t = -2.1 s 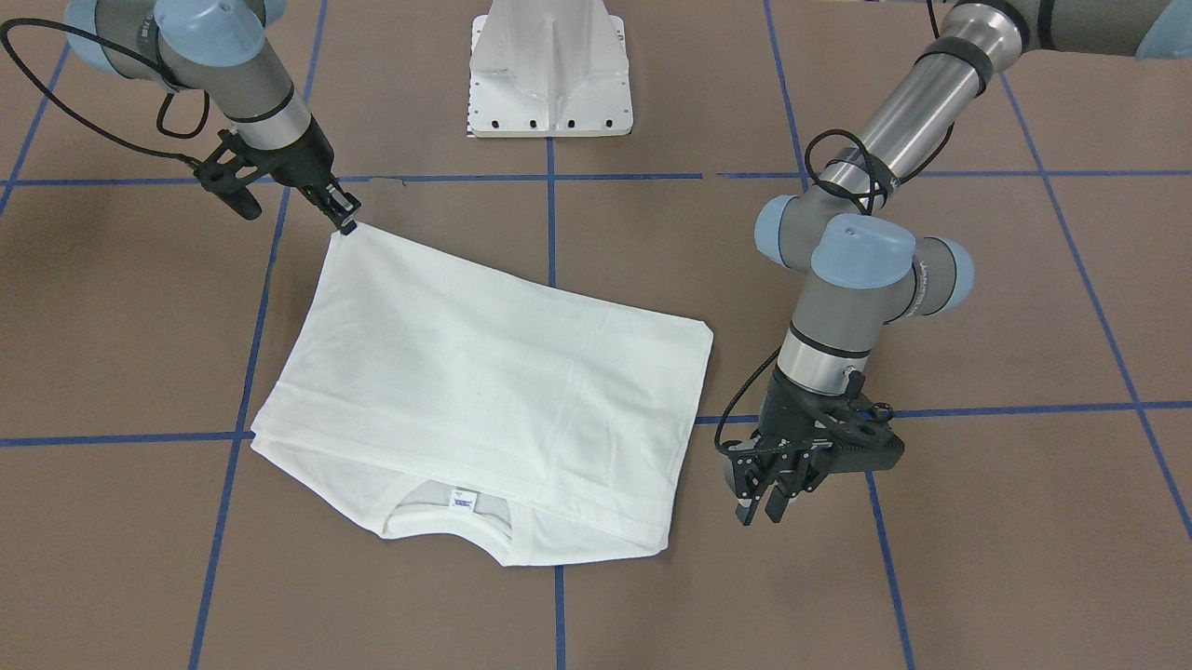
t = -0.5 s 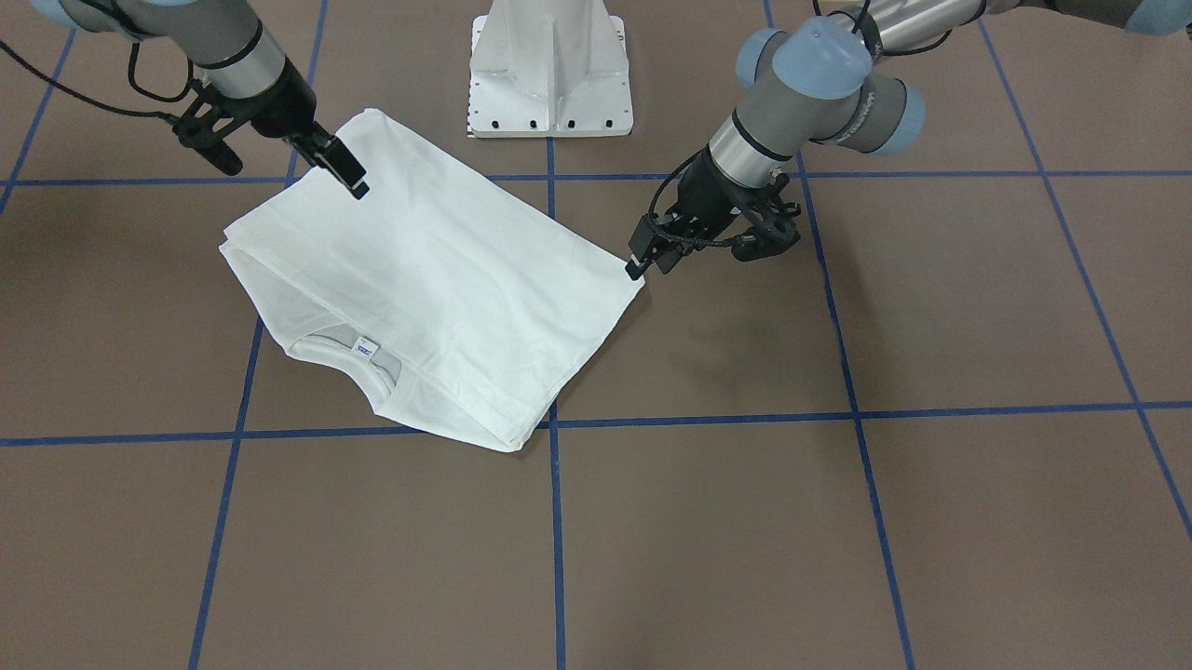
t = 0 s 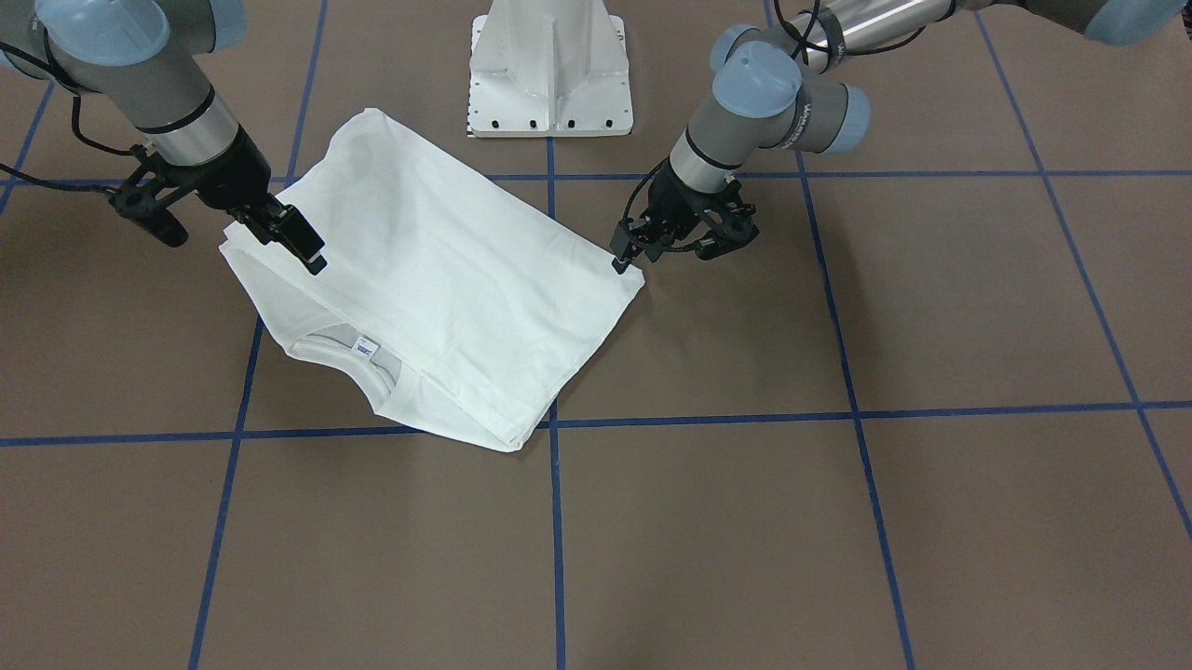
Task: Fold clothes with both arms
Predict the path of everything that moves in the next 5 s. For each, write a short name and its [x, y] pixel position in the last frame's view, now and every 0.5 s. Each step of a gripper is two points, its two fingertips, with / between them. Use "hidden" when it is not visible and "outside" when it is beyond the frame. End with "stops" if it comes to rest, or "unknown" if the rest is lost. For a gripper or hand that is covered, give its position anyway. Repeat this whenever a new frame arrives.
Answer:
white T-shirt: [428, 285] [428, 285] [431, 286] [464, 301] [488, 318] [502, 339] [515, 360] [523, 372] stops
robot's left gripper: [647, 261]/[616, 272] [646, 268]/[618, 279] [635, 274]/[626, 277] [653, 300]/[653, 300] [692, 403]/[691, 403] [692, 535]/[682, 538] [697, 531]/[669, 537] [699, 487]/[671, 489] [698, 480]/[669, 482] stops
robot's right gripper: [320, 269]/[274, 242] [316, 281]/[271, 253] [315, 288]/[269, 258] [314, 291]/[269, 261] [320, 299]/[275, 269] [351, 294]/[304, 266] [395, 279]/[346, 256] [427, 257]/[383, 232] [435, 240]/[394, 213] [420, 235]/[381, 207] [423, 228]/[386, 203]

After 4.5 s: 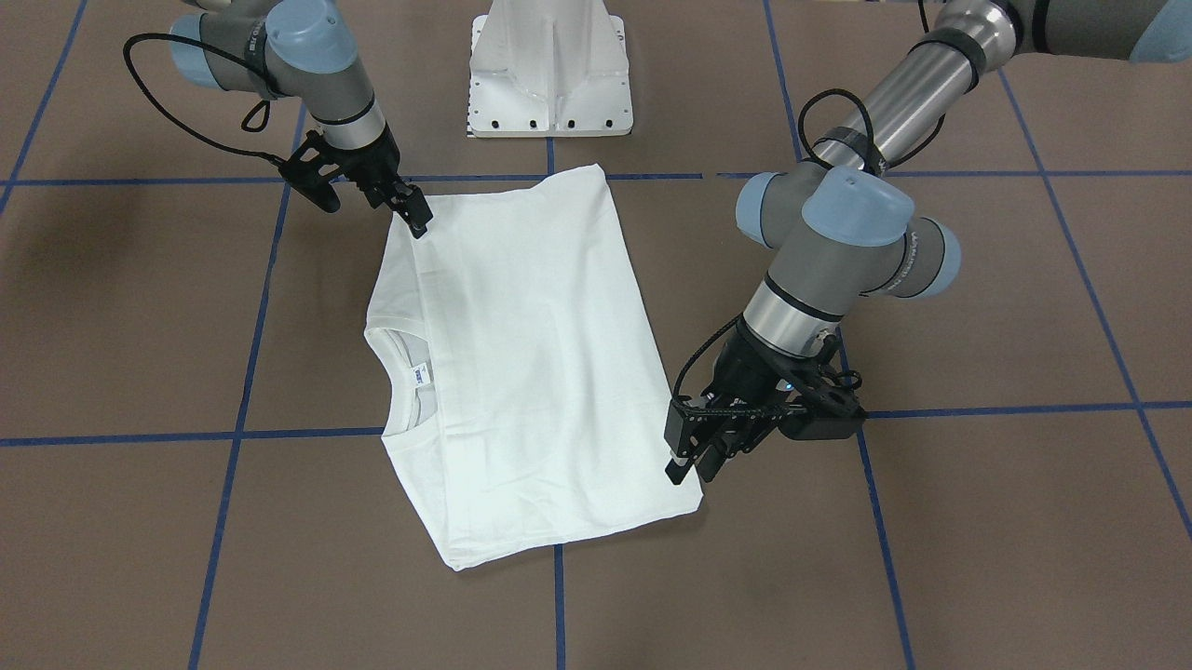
white T-shirt: [523, 372] [523, 372] [523, 372] [523, 372] [521, 358] [519, 343] [518, 334] stops
robot's left gripper: [701, 478]/[672, 480] [706, 478]/[677, 480] [705, 476]/[676, 478] [707, 466]/[678, 467] [675, 318]/[649, 317] [653, 204]/[632, 206] [633, 164]/[611, 169] [630, 158]/[608, 163] [618, 159]/[613, 160] [608, 141]/[607, 141] [598, 133]/[598, 133]
robot's right gripper: [420, 235]/[381, 207] [423, 227]/[386, 202] [417, 222]/[398, 209] [412, 209]/[410, 208] [415, 191]/[413, 190] [429, 164]/[428, 163] [434, 156]/[432, 155] [435, 155]/[433, 154] [435, 153]/[433, 151] [436, 147]/[434, 146] [417, 152]/[415, 151]

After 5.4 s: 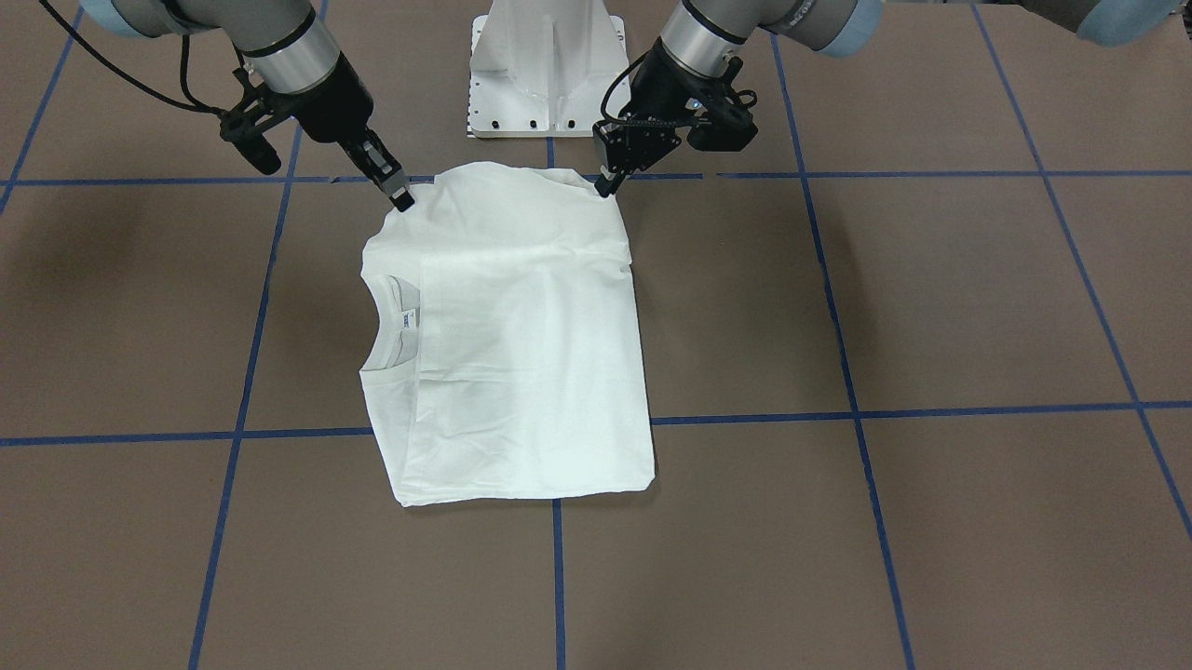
white T-shirt: [509, 339] [509, 364] [509, 390] [509, 402] stops
robot's left gripper: [601, 194]/[600, 194] [625, 286]/[625, 286] [633, 361]/[632, 361] [647, 431]/[644, 431] [695, 463]/[667, 469] [762, 450]/[731, 448] [934, 415]/[894, 405] [1131, 362]/[1080, 345] outside/[1156, 316] outside/[1179, 316] outside/[1190, 313]
robot's right gripper: [407, 206]/[406, 204] [410, 314]/[409, 312] [414, 393]/[413, 392] [407, 436]/[402, 432] [353, 502]/[299, 466] [143, 518]/[70, 494] outside outside outside outside outside

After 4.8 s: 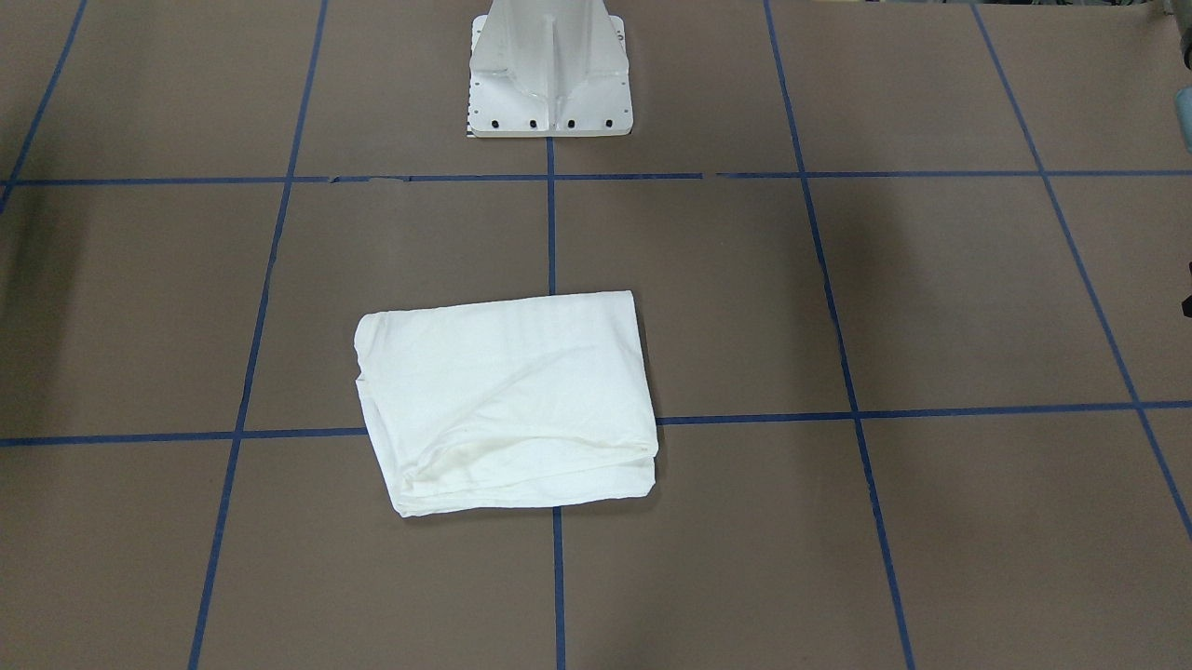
robot's left gripper: outside/[1187, 313] outside/[1188, 312] outside outside outside outside outside outside outside outside outside

